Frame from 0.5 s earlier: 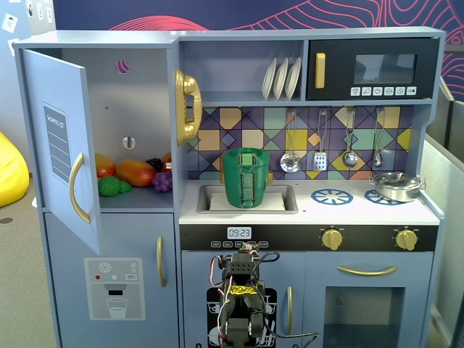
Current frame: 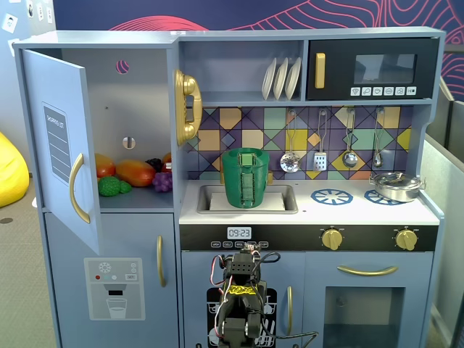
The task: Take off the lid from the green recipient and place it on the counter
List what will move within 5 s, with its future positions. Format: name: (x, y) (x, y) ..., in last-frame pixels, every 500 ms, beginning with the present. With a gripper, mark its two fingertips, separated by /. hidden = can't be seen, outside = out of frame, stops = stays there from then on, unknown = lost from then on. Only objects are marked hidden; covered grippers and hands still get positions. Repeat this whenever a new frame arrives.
green plastic lid: (246, 157) (246, 157) (246, 157) (246, 157) (246, 157) (246, 157) (243, 141) (275, 165) (308, 189) (327, 204) (327, 204)
black robot gripper: (244, 273)/(251, 273) (239, 224)/(258, 224) (235, 175)/(265, 176) (234, 165)/(264, 164) (233, 159)/(260, 156) (240, 158)/(253, 157) (235, 146)/(248, 144) (265, 168)/(278, 168) (295, 190)/(307, 192) (303, 212)/(315, 215) (280, 234)/(290, 236)

